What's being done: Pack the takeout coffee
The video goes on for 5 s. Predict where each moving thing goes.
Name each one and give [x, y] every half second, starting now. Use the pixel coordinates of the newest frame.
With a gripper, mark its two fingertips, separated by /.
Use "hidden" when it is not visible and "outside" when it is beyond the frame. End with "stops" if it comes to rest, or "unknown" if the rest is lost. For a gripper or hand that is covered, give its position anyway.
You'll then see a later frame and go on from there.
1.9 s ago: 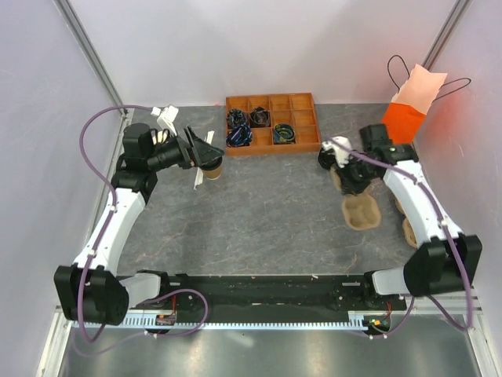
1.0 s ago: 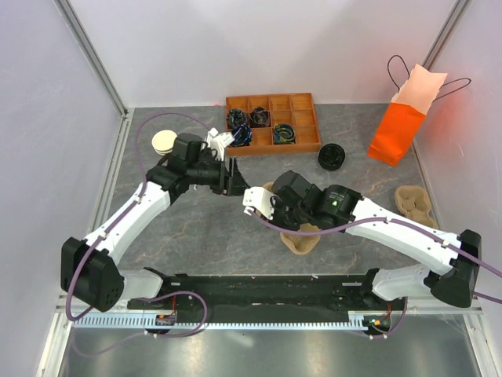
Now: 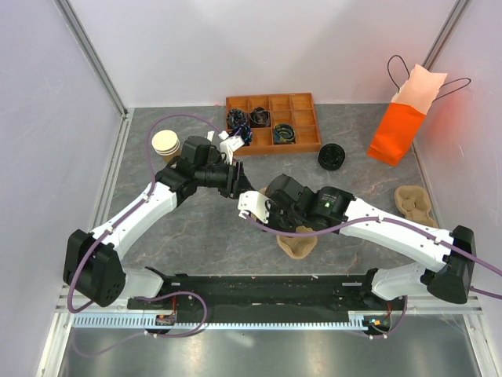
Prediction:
brown pulp cup carrier: [282, 222] [281, 221] [274, 222] [271, 221] [269, 221] [265, 214] [261, 206] [251, 197] [232, 186] [219, 189] [214, 213]
orange paper bag: [406, 116] [406, 116] [406, 116] [406, 116] [406, 116] [416, 111] [428, 104] [412, 117] [337, 173] [290, 212] [290, 215]
robot's left gripper: [254, 194]/[259, 196] [257, 197]/[259, 198] [249, 196]/[249, 196] [248, 195]/[248, 195] [247, 196]/[247, 196] [244, 186]/[244, 186] [242, 180]/[242, 180] [225, 171]/[225, 171] [196, 161]/[196, 161] [188, 173]/[188, 173] [188, 187]/[188, 187]
robot's right gripper: [272, 228]/[272, 228] [269, 225]/[269, 225] [293, 179]/[306, 153] [384, 112]/[408, 94] [395, 119]/[414, 102] [402, 120]/[402, 120] [422, 102]/[422, 102] [376, 113]/[376, 113] [308, 186]/[308, 186] [289, 238]/[289, 237] [286, 240]/[283, 209]

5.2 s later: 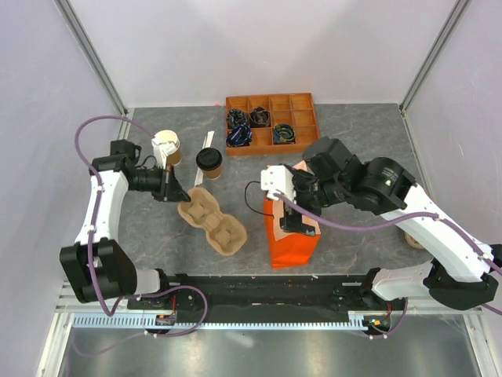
brown pulp cup carrier: [212, 221] [209, 243] [210, 245] [210, 245] [210, 245] [210, 245] [214, 233] [194, 157] [198, 137] [223, 157] [254, 171]
orange paper bag: [291, 216] [291, 217] [291, 217] [289, 217] [291, 217] [288, 215] [284, 210] [281, 215] [279, 216] [279, 216] [272, 218]
robot's left gripper: [190, 199]/[190, 199] [195, 218]/[196, 219] [191, 215]/[197, 219] [191, 216]/[197, 221] [191, 215]/[197, 220] [192, 217]/[197, 221] [194, 214]/[194, 214] [170, 144]/[170, 144] [152, 115]/[152, 115] [179, 133]/[179, 133] [224, 140]/[224, 140]
robot's right gripper: [284, 229]/[283, 195] [284, 185]/[294, 158] [290, 166]/[301, 143] [291, 168]/[295, 149] [291, 173]/[293, 160] [291, 168]/[291, 168] [292, 166]/[292, 166] [294, 174]/[294, 174] [292, 174]/[292, 174] [290, 174]/[290, 174] [286, 175]/[286, 175]

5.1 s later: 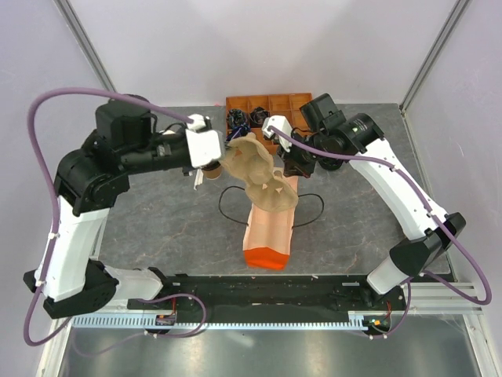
brown pulp cup carrier: [260, 174] [262, 189] [263, 208] [263, 223] [263, 236] [262, 238] [264, 239] [264, 241] [264, 243] [266, 243] [270, 239]
orange paper bag: [271, 218] [266, 215] [263, 216] [265, 225] [265, 233] [261, 236] [265, 238] [267, 240] [267, 242] [269, 246] [272, 239]
robot's left gripper: [231, 145]/[231, 145] [243, 162]/[243, 162] [260, 185]/[260, 185] [264, 210]/[264, 210] [265, 220]/[265, 220] [268, 208]/[265, 225] [273, 207]/[270, 221] [273, 223]/[273, 223] [270, 218]/[270, 218] [275, 220]/[275, 220] [278, 214]/[277, 218]
robot's right gripper: [285, 174]/[285, 174] [283, 171]/[283, 171] [278, 175]/[278, 175] [278, 179]/[278, 179] [279, 190]/[279, 190] [280, 197]/[280, 197] [280, 196]/[280, 196] [280, 201]/[280, 201] [281, 204]/[281, 204] [282, 209]/[282, 209] [291, 205]/[291, 205]

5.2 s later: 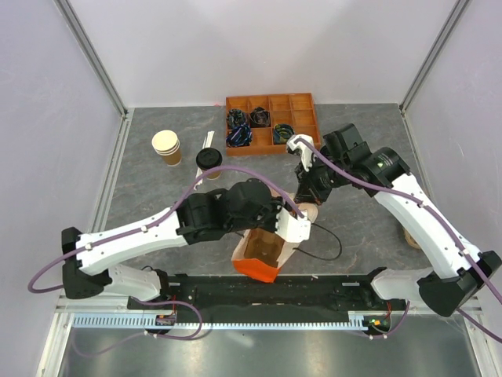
brown pulp cup carrier: [271, 236] [278, 226] [275, 221] [275, 222] [277, 226] [280, 231] [283, 237] [279, 235] [272, 228] [269, 223] [267, 220]
orange paper bag: [273, 236] [275, 226] [271, 223] [271, 223] [274, 229] [279, 236] [282, 239] [277, 237] [269, 228] [269, 223] [271, 220]
robot's left gripper: [283, 202]/[283, 207] [273, 189]/[275, 202] [256, 168]/[265, 186] [242, 160]/[256, 181] [231, 154]/[250, 175] [257, 185]/[257, 185] [264, 203]/[264, 203] [259, 198]/[259, 198] [249, 197]/[249, 197] [243, 189]/[243, 189] [243, 191]/[243, 191]
robot's right gripper: [296, 199]/[296, 199] [305, 208]/[323, 199] [302, 193]/[318, 178] [293, 183]/[294, 180] [281, 212]/[281, 212] [300, 223]/[300, 223] [304, 218]/[304, 218] [298, 213]/[298, 213] [300, 211]/[300, 211] [292, 186]/[293, 185] [288, 185]/[304, 164]

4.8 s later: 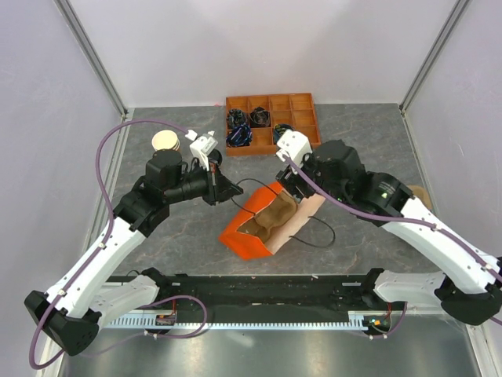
brown pulp cup carrier: [267, 220] [267, 219] [267, 219] [267, 218] [268, 219] [269, 225] [268, 229] stops
robot's left gripper: [243, 189]/[243, 189] [242, 191]/[242, 191] [241, 179]/[247, 185] [264, 168]/[265, 172] [291, 206]/[291, 206] [296, 212]/[296, 212] [292, 221]/[292, 221] [293, 219]/[293, 219] [287, 222]/[287, 222] [288, 222]/[288, 222] [280, 224]/[280, 224]
robot's right gripper: [282, 182]/[295, 164] [301, 189]/[313, 173] [302, 193]/[302, 193] [303, 191]/[303, 191] [301, 200]/[301, 200] [299, 205]/[299, 205] [298, 208]/[298, 208] [299, 209]/[299, 209] [302, 204]/[302, 204] [307, 202]/[307, 202] [311, 199]/[311, 199]

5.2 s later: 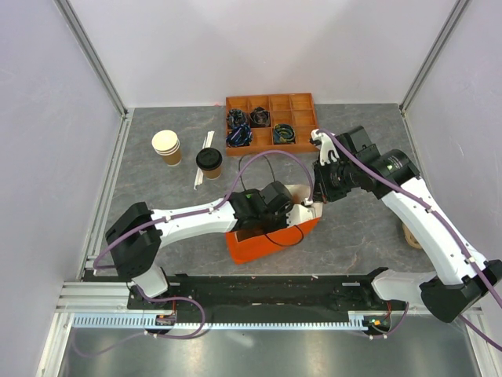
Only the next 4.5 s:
brown pulp cup carrier: [271, 229] [273, 225] [276, 221] [277, 217] [277, 212] [276, 213] [276, 211] [276, 207] [280, 205] [290, 209]
orange paper bag: [273, 225] [275, 221] [278, 217] [279, 213] [279, 208] [276, 208] [275, 207] [276, 203] [279, 202] [289, 214]
robot's left gripper: [280, 225]/[280, 225] [281, 221]/[281, 221] [288, 211]/[288, 211] [286, 220]/[286, 220] [291, 213]/[291, 213] [278, 219]/[278, 219] [265, 225]/[265, 225] [269, 208]/[271, 216] [280, 201]/[280, 201] [282, 168]/[287, 186]
robot's right gripper: [312, 199]/[312, 199] [311, 198]/[311, 198] [309, 194]/[309, 194] [312, 196]/[312, 196] [311, 186]/[311, 186] [310, 191]/[310, 191] [310, 194]/[310, 194] [308, 187]/[308, 187] [312, 192]/[312, 192] [322, 199]/[322, 199]

